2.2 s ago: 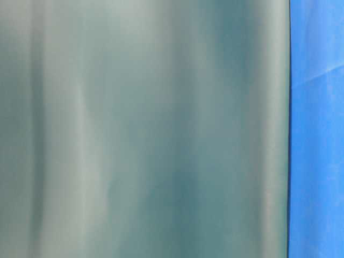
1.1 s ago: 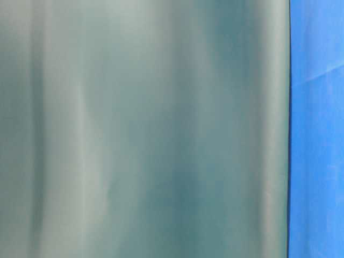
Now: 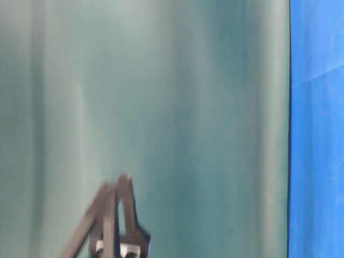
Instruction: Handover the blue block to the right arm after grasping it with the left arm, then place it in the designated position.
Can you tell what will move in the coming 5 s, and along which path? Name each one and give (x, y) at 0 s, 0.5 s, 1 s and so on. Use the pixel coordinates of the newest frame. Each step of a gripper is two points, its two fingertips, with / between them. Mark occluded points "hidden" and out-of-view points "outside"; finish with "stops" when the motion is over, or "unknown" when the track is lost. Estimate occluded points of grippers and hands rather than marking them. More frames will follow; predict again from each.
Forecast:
left gripper: (109, 184)/(125, 175) (113, 104)/(128, 111) (122, 57)/(136, 73) (200, 41)/(198, 61) (231, 60)/(221, 76) (231, 61)/(220, 77) (231, 61)/(220, 77) (231, 61)/(220, 77) (275, 60)/(259, 79) outside outside

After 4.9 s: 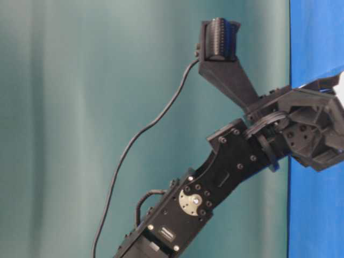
blue block: hidden hidden hidden (263, 82) (167, 84) (144, 88) (120, 91) (116, 91) (116, 91) (105, 99) (82, 120)
left gripper: outside outside outside (285, 80)/(274, 93) (185, 82)/(180, 97) (160, 85)/(157, 101) (135, 88)/(133, 104) (131, 89)/(130, 104) (131, 89)/(130, 104) (117, 94)/(119, 109) (90, 111)/(99, 124)

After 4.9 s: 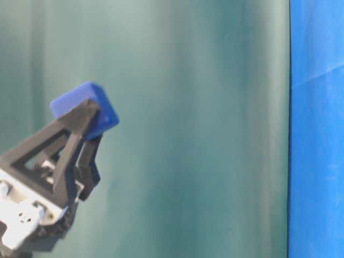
blue block: (85, 112) (75, 141) (72, 142) stops
left gripper: (94, 103)/(101, 118) (79, 131)/(93, 139) (77, 131)/(91, 140) (76, 131)/(91, 140) (76, 131)/(91, 140) (75, 130)/(91, 139) stops

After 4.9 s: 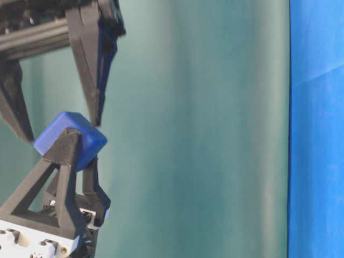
blue block: (70, 142) (66, 143) (64, 143) (65, 142) (65, 142) (53, 123) (43, 85) (40, 49) (49, 47) (46, 41) (50, 34)
left gripper: (73, 131)/(90, 139) (72, 132)/(88, 141) (70, 133)/(87, 142) (72, 132)/(88, 142) (74, 135)/(92, 140) (68, 142)/(90, 141) (63, 160)/(88, 154) (62, 178)/(87, 169) stops
right gripper: (96, 125)/(30, 141) (99, 146)/(32, 161) (101, 158)/(44, 168) (102, 158)/(46, 170) (101, 158)/(48, 171) (89, 138)/(36, 153) (79, 101)/(28, 116) (77, 67)/(28, 82) (82, 63)/(43, 80) (57, 55)/(51, 71) (55, 50)/(60, 63)

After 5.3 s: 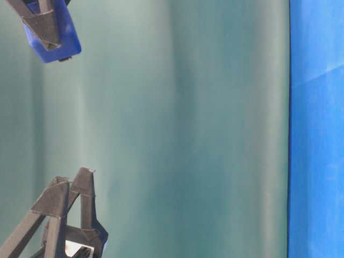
blue block: (52, 31) (57, 29) (63, 28) (76, 23) (113, 3) (127, 0) (141, 2) (215, 17) (314, 52) hidden hidden
right gripper: (54, 47)/(65, 59) (61, 47)/(71, 57) (68, 46)/(78, 56) (83, 40)/(91, 49) (126, 12)/(130, 23) (141, 0)/(144, 9) (156, 3)/(156, 13) (239, 23)/(223, 36) (343, 59)/(321, 67) outside outside

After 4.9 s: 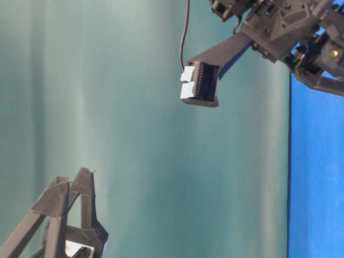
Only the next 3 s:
right gripper: outside outside outside outside outside (141, 23)/(146, 36) (132, 17)/(139, 31)

